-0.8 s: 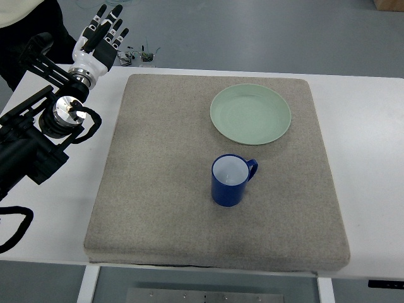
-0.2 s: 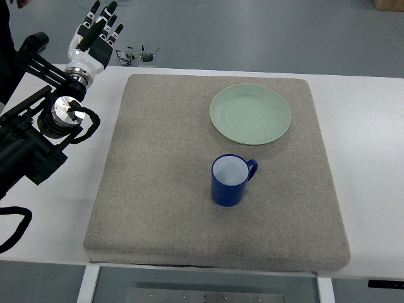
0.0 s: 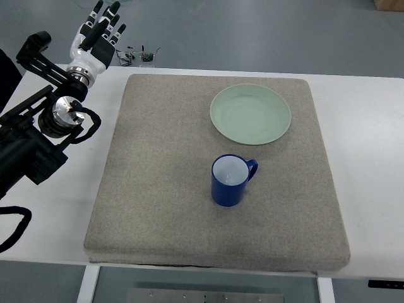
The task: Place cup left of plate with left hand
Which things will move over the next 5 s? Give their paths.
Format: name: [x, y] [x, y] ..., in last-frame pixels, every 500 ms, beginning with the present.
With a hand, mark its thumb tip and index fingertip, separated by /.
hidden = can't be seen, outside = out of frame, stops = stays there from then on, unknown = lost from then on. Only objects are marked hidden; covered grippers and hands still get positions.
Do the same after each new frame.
blue mug with white interior: [232, 180] [232, 180] [232, 180] [232, 180] [232, 180] [232, 180] [232, 180] [232, 181] [232, 182] [233, 184] [231, 165]
black and white robot hand: [117, 3]/[101, 2] [124, 5]/[106, 1] [158, 45]/[152, 22] [186, 87]/[190, 49] [189, 136]/[201, 94] [198, 174]/[216, 130] [213, 189]/[232, 145] [224, 193]/[243, 148] [231, 200]/[252, 155] [234, 199]/[238, 158] [235, 178]/[230, 138]

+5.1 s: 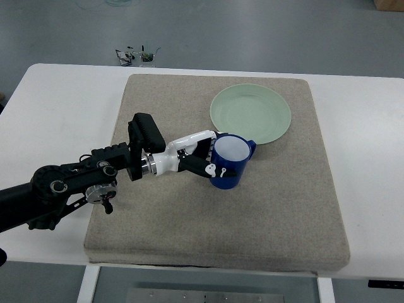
blue mug with white interior: [230, 161] [188, 108] [164, 99] [151, 101] [145, 104] [143, 103] [152, 102] stops
black and white robot hand: [235, 174]/[229, 134] [198, 117]/[178, 84] [177, 106]/[153, 76] [164, 108]/[139, 79] [159, 110]/[134, 82] [158, 111]/[133, 82] [157, 113]/[143, 76] [153, 103]/[140, 63] [143, 68]/[125, 24] [136, 29]/[113, 1] [131, 1]/[106, 0]

